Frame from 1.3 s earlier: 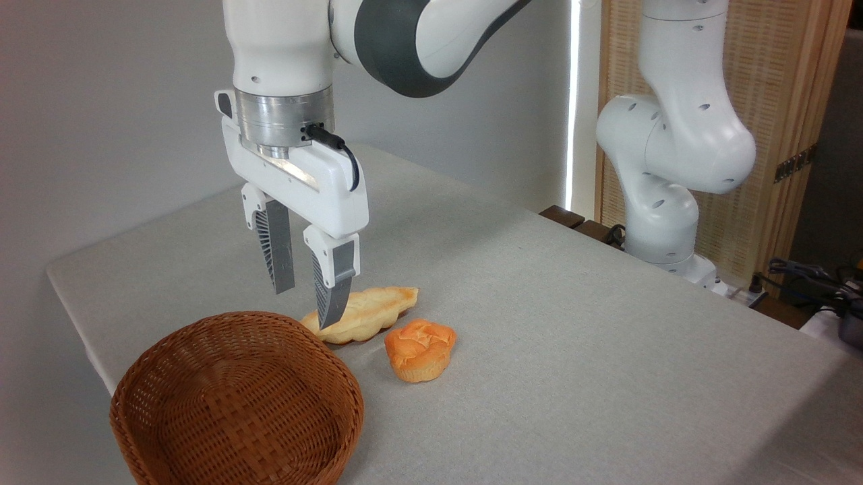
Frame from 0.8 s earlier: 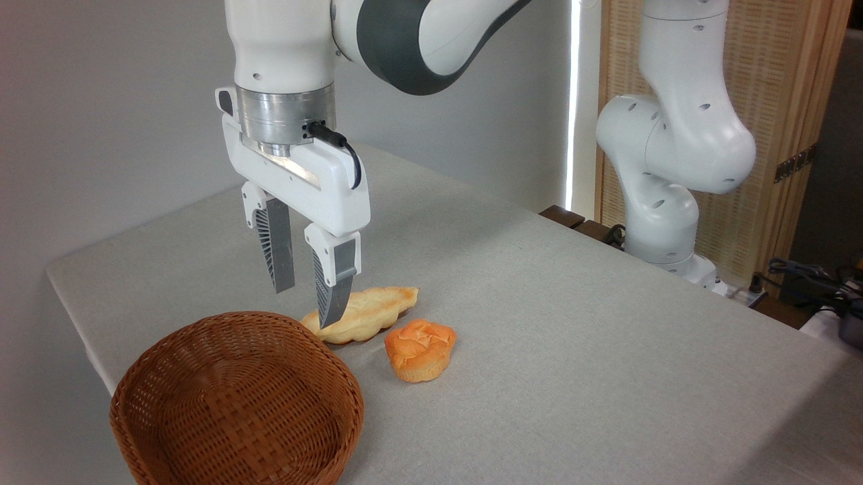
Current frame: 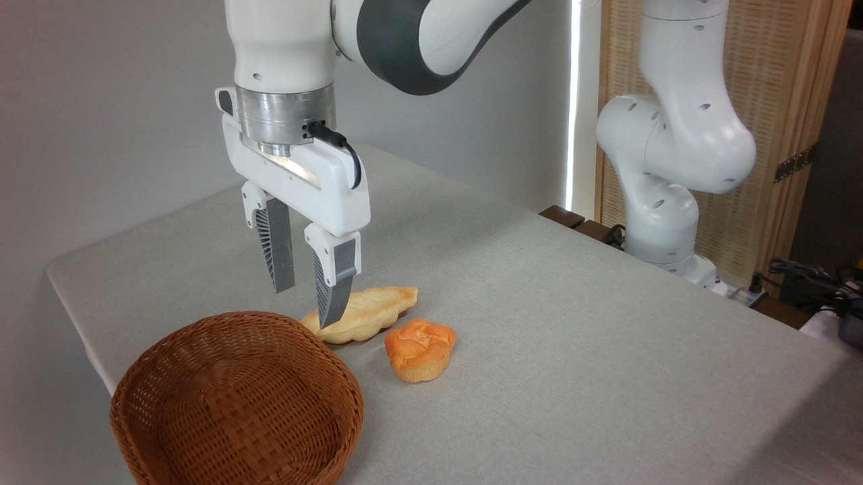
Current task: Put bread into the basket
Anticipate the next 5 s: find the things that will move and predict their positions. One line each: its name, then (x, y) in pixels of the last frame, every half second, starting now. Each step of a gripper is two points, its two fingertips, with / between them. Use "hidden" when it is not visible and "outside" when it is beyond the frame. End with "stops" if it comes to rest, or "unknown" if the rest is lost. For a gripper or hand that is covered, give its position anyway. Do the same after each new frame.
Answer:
orange muffin-shaped bread: (421, 350) (421, 350) (421, 350) (421, 350) (421, 350) (421, 350) (421, 350) (420, 350) (415, 347) (406, 339) (314, 321)
robot gripper: (285, 290)/(328, 326) (285, 290)/(328, 326) (285, 290)/(329, 326) (287, 290)/(330, 325) (302, 289)/(345, 323) (348, 293)/(392, 327) (390, 312)/(435, 346) (396, 332)/(437, 365) (394, 337)/(428, 366) (387, 326)/(414, 352) (294, 303)/(321, 334)

